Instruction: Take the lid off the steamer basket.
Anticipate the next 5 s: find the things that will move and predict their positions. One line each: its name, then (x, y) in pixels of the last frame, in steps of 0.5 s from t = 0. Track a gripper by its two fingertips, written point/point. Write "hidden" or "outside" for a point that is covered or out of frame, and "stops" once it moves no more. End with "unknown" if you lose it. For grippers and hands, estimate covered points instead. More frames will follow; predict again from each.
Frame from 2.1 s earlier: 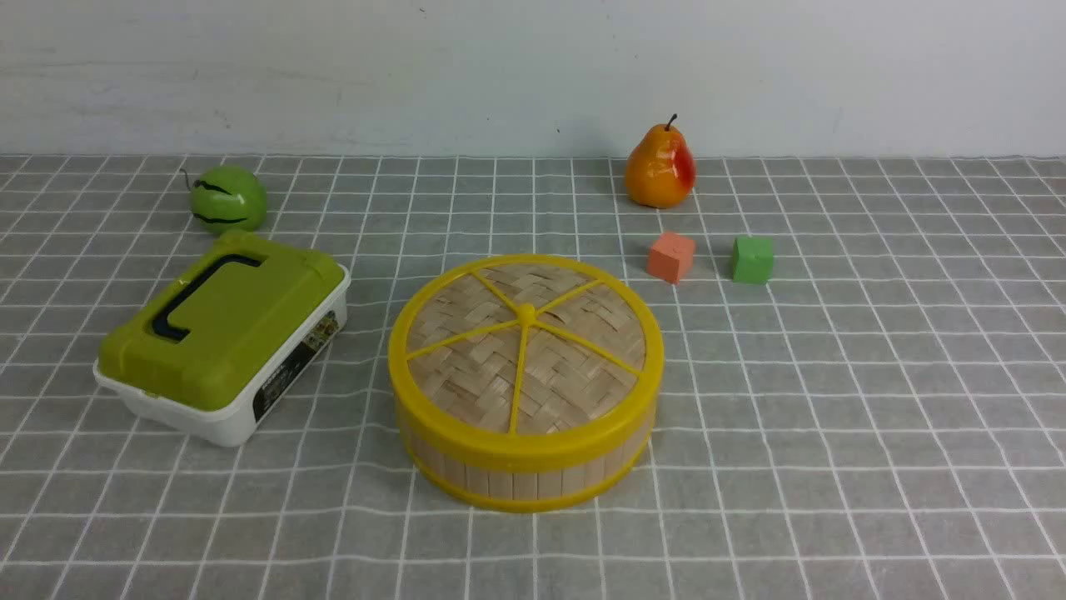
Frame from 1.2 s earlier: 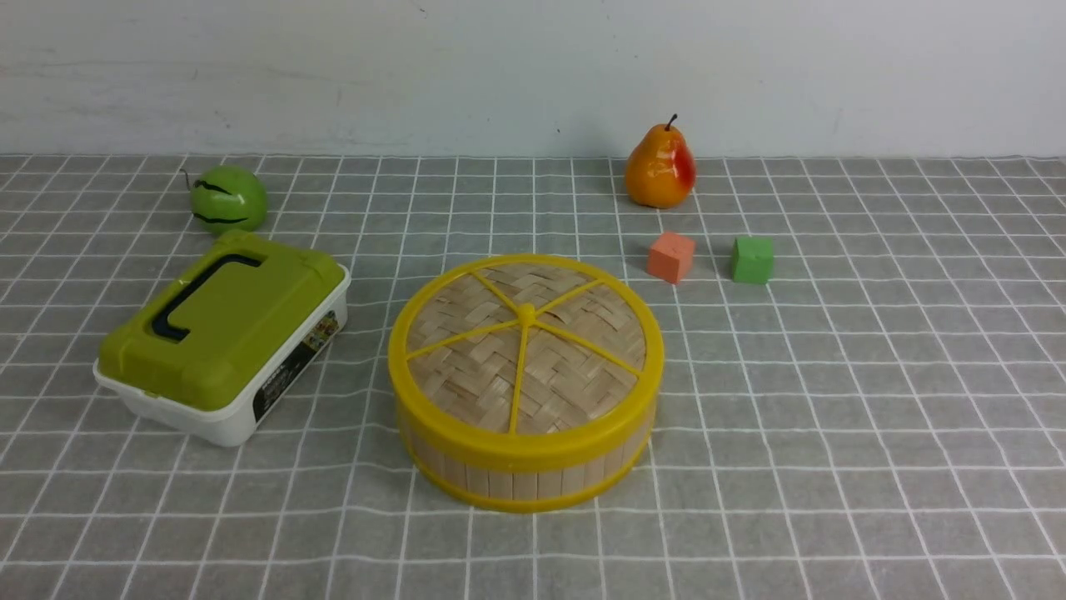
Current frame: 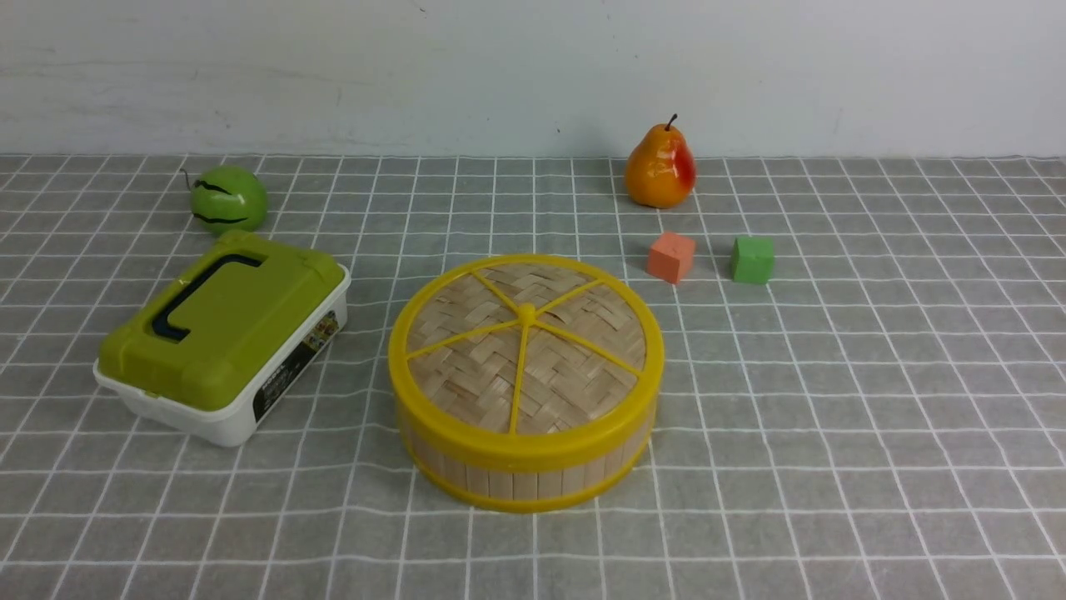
yellow-rimmed woven steamer lid: (526, 357) (526, 357) (526, 357) (526, 357) (526, 357) (526, 357) (526, 357) (536, 319) (552, 262) (663, 282) (871, 385)
robot's right gripper: outside outside outside outside (954, 280)/(956, 279) (653, 237)/(656, 234) (504, 281)/(550, 251) (517, 321)/(541, 307) (522, 306)/(532, 300) (676, 105)/(689, 97) (862, 337)/(875, 332)

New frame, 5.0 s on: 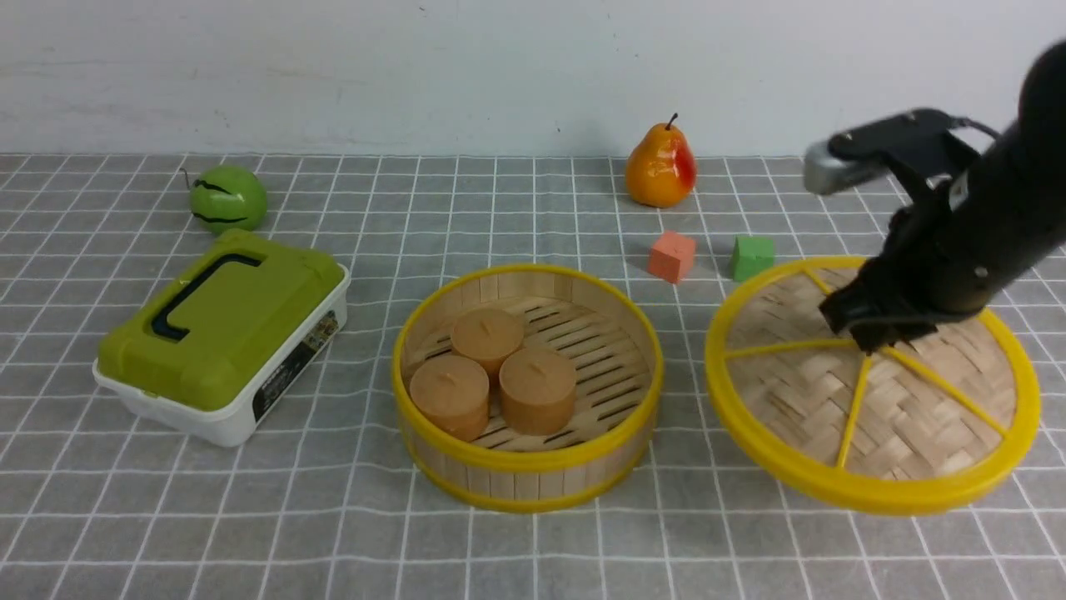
yellow-rimmed woven steamer lid: (871, 383) (869, 407) (860, 410) stops
robot's right gripper: (855, 331)/(869, 326) (859, 376)/(872, 373) (858, 301)/(917, 291) (1020, 260)/(1020, 260) outside outside outside outside outside stops

